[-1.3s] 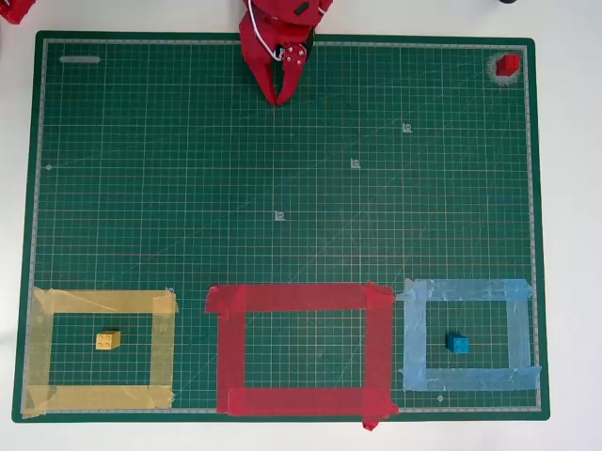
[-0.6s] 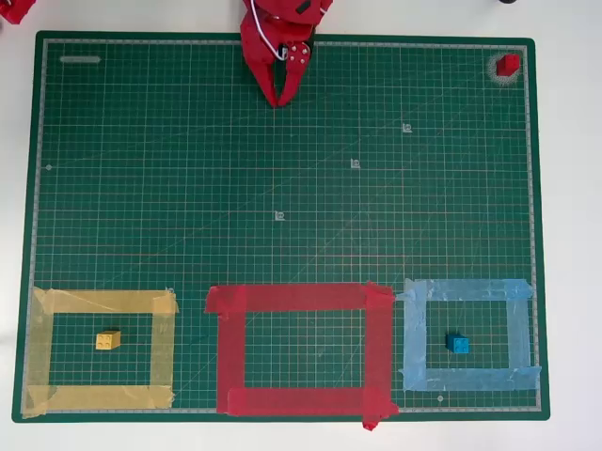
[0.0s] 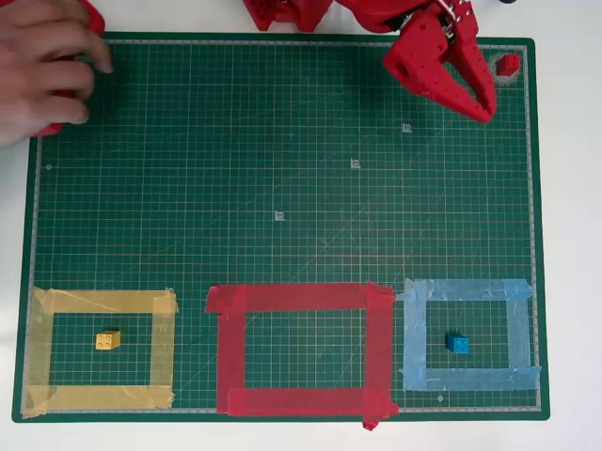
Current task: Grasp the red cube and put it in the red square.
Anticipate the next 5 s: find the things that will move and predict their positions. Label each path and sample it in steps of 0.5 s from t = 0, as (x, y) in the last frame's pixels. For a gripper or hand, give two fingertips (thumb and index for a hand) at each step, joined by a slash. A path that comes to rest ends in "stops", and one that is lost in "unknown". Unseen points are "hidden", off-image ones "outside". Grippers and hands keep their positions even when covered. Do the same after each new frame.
red cube: (508, 65) (508, 65) (508, 65) (508, 65) (508, 65) (508, 65) (509, 64) (509, 64) (508, 67) (447, 133) (346, 240)
human hand: (32, 23)/(87, 19) (53, 23)/(107, 13) (74, 23)/(127, 7) (99, 23)/(152, 4) (127, 30)/(180, 11) (148, 38)/(195, 21) (153, 33)/(196, 14) (153, 30)/(191, 13) (147, 36)/(186, 24) outside outside
gripper: (486, 126)/(486, 126) (552, 35)/(555, 27) (520, 31)/(525, 9) (492, 64)/(503, 31) (513, 74)/(524, 41) (516, 86)/(527, 54) (512, 85)/(522, 54) (512, 80)/(522, 48) (510, 80)/(513, 70) (536, 146)/(542, 136) (320, 322)/(333, 321)

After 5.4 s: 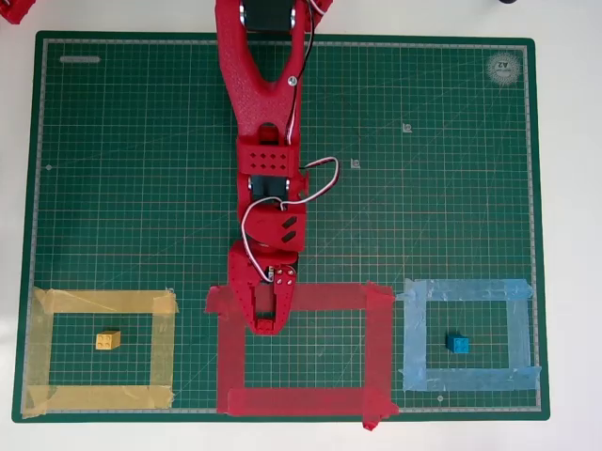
red cube: (265, 325) (275, 326) (285, 326) (293, 327) stops
gripper: (258, 337)/(269, 338) (284, 338)/(296, 338) (286, 336)/(310, 337) (285, 323)/(330, 324) (271, 218)/(301, 219) (277, 152)/(278, 153) (279, 107)/(280, 107) (279, 103)/(280, 103) stops

